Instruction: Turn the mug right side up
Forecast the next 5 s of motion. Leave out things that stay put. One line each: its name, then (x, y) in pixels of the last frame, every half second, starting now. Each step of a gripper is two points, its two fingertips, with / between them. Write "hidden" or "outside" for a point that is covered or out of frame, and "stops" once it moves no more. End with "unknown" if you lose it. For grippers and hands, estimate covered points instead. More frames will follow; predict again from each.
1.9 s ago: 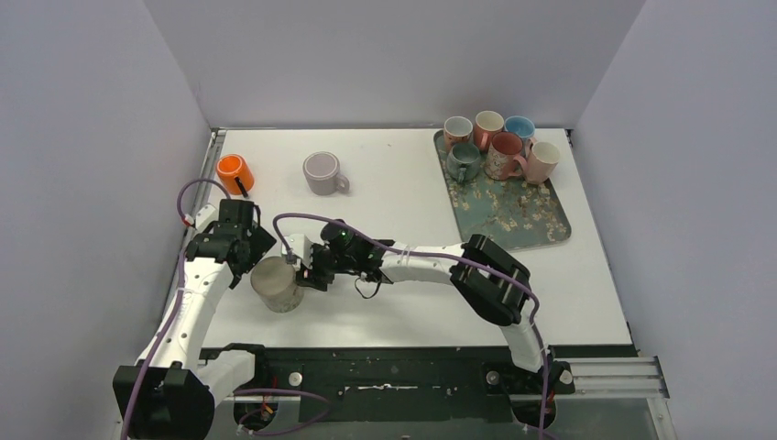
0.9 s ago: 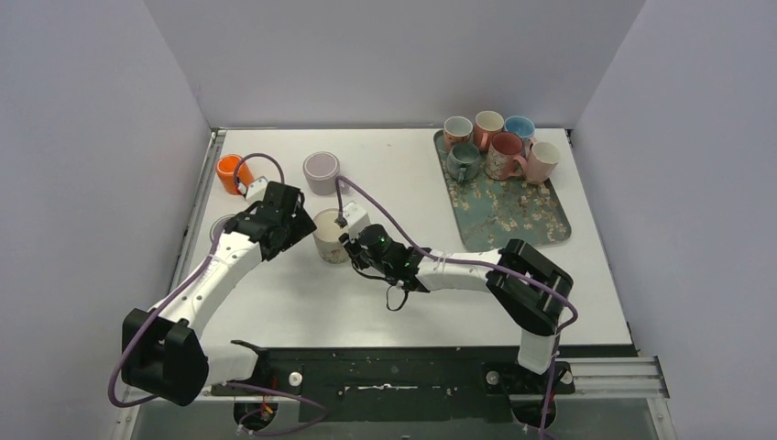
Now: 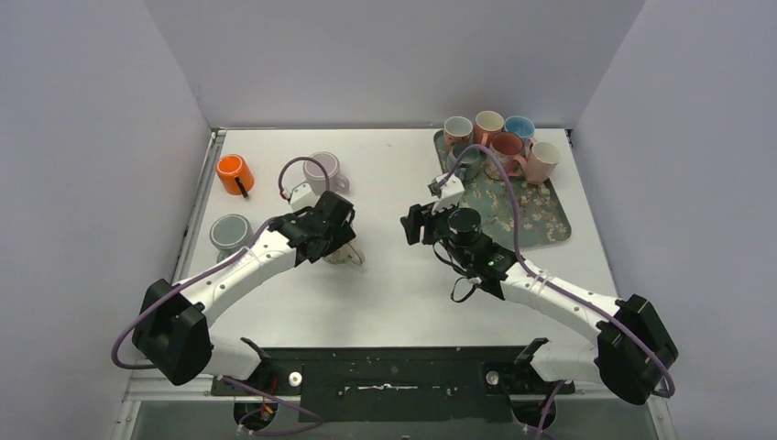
cream floral mug with green interior: (338, 241) (338, 241) (338, 241) (338, 241) (337, 241) (336, 240) (343, 235) (354, 226) (366, 207) (368, 203) (370, 200)
left gripper: (334, 255)/(353, 238) (337, 257)/(355, 243) (338, 258)/(352, 248) (338, 259)/(352, 250) (338, 260)/(347, 255) (335, 259)/(343, 255) (337, 255)/(345, 249) (343, 247)/(350, 239) (355, 233)/(360, 224) (358, 229)/(363, 221) (360, 226)/(365, 219)
right gripper: (407, 242)/(403, 219) (413, 244)/(409, 220) (419, 247)/(414, 222) (419, 247)/(413, 222) (418, 248)/(411, 223) (415, 251)/(406, 226) (407, 250)/(395, 231) (399, 248)/(385, 234) (393, 241)/(384, 227) (387, 235)/(381, 222) (382, 230)/(377, 219)

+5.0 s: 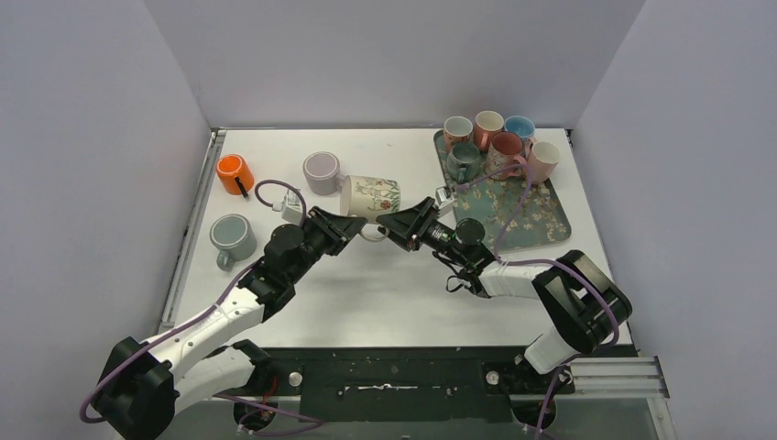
cream floral mug with green interior: (370, 199) (370, 193) (371, 191) (379, 190) (417, 187) (479, 188) (511, 204) (522, 205) (533, 201) (536, 197) (539, 194)
left gripper: (361, 226)/(365, 219) (361, 222)/(366, 214) (362, 221)/(368, 212) (358, 221)/(373, 215) (332, 196)/(377, 217) (340, 192)/(363, 219) (335, 200)/(347, 223) stops
right gripper: (381, 230)/(376, 219) (378, 225)/(373, 215) (376, 221)/(373, 213) (387, 218)/(383, 210) (423, 212)/(418, 204) (478, 212)/(474, 203) (504, 227)/(510, 218) (519, 229)/(525, 222) (532, 225)/(538, 218) (541, 219)/(547, 213) (544, 215)/(550, 210)

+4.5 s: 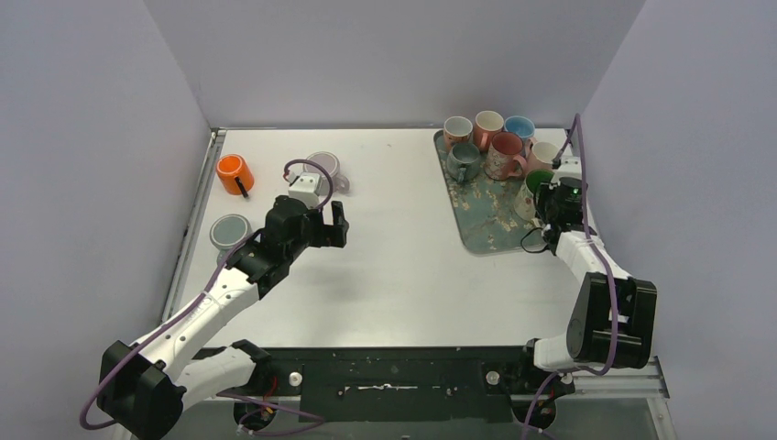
left gripper: (336, 202)/(347, 225) (335, 202)/(345, 225) (334, 202)/(344, 225) (333, 203)/(341, 226) (328, 198)/(338, 222) (330, 178)/(347, 192) (338, 181)/(356, 177) (335, 189)/(350, 185) (334, 192)/(345, 189) stops
right gripper: (541, 219)/(548, 213) (544, 215)/(551, 210) (546, 212)/(554, 207) (538, 207)/(554, 204) (480, 198)/(485, 164) (449, 208)/(440, 188) (442, 214)/(432, 194) (442, 215)/(433, 195) (442, 217)/(433, 196) stops

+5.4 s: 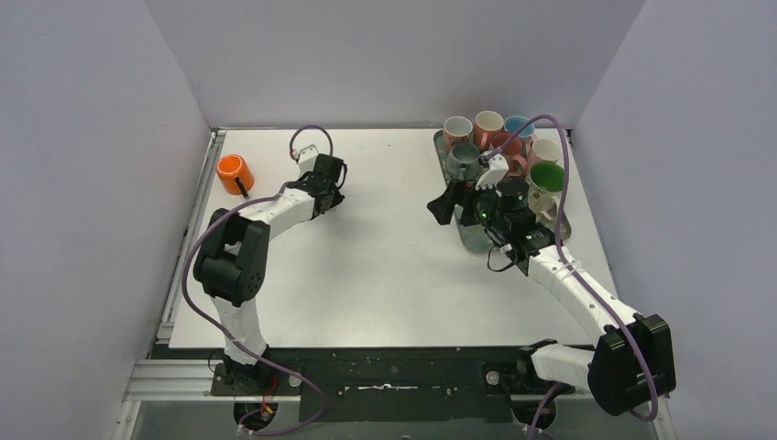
lilac mug: (317, 179) (325, 199) (347, 206) (365, 195) (378, 186) (384, 181) (386, 182) (387, 180) (402, 179) (426, 179) (463, 184)
left gripper: (335, 202)/(344, 197) (333, 221)/(341, 215) (347, 223)/(353, 216) (364, 215)/(368, 207) (374, 209)/(379, 202) (380, 207)/(385, 200) (382, 208)/(387, 200) (383, 207)/(388, 200) (383, 214)/(391, 206) (365, 201)/(395, 216) (358, 195)/(380, 224)
right gripper: (441, 224)/(427, 204) (434, 225)/(415, 208) (419, 225)/(399, 212) (402, 224)/(395, 213) (390, 222)/(389, 207) (391, 216)/(392, 200) (392, 213)/(391, 200) (393, 210)/(390, 201) (405, 204)/(401, 197) (427, 202)/(423, 195) (462, 206)/(457, 199)

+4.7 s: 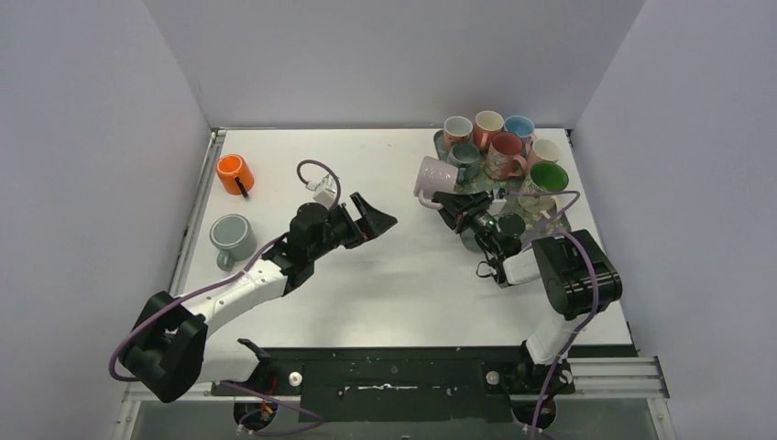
lilac mug: (436, 179) (482, 187) (486, 192) (489, 197) (499, 192) (501, 190) stops
left gripper: (356, 193)/(397, 220) (359, 197)/(369, 226) (355, 204)/(362, 231) (351, 211)/(355, 237) (351, 213)/(353, 238) (349, 211)/(352, 237) (317, 206)/(336, 220) (261, 198)/(308, 193) (232, 186)/(285, 187) (223, 182)/(266, 189) (232, 185)/(258, 186)
right gripper: (436, 202)/(432, 194) (479, 209)/(474, 202) (486, 213)/(487, 207) (492, 217)/(499, 213) (502, 213)/(510, 209) (505, 210)/(512, 207) (492, 208)/(500, 192) (465, 205)/(475, 169) (459, 208)/(451, 180) (460, 212)/(439, 195) (461, 211)/(441, 194)

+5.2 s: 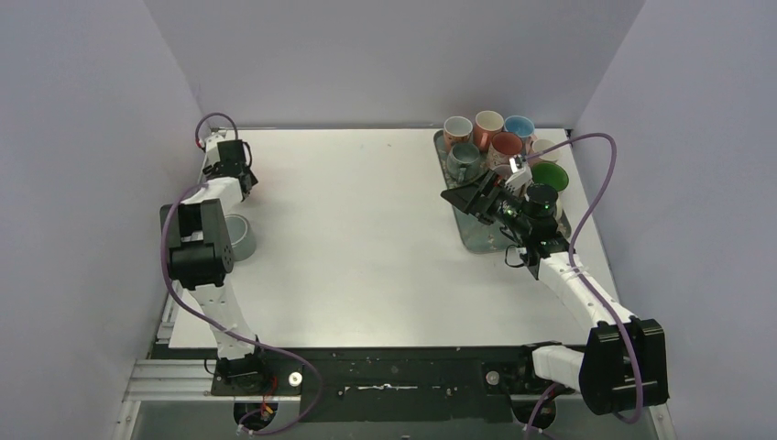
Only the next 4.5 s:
orange mug: hidden hidden hidden (260, 180) (281, 179) (307, 177) (340, 176) (356, 178) stops
left gripper: (236, 184)/(256, 181) (242, 185)/(255, 180) (246, 184)/(256, 177) (260, 193)/(267, 187) (278, 197)/(285, 190) (303, 196)/(309, 189) (334, 198)/(340, 191) (352, 203)/(357, 196) (357, 205)/(362, 198) (360, 209)/(366, 201)
right gripper: (460, 210)/(441, 193) (460, 209)/(441, 192) (458, 207)/(437, 190) (438, 216)/(417, 202) (406, 222)/(386, 211) (389, 216)/(376, 205) (379, 212)/(371, 201) (372, 209)/(368, 199) stops

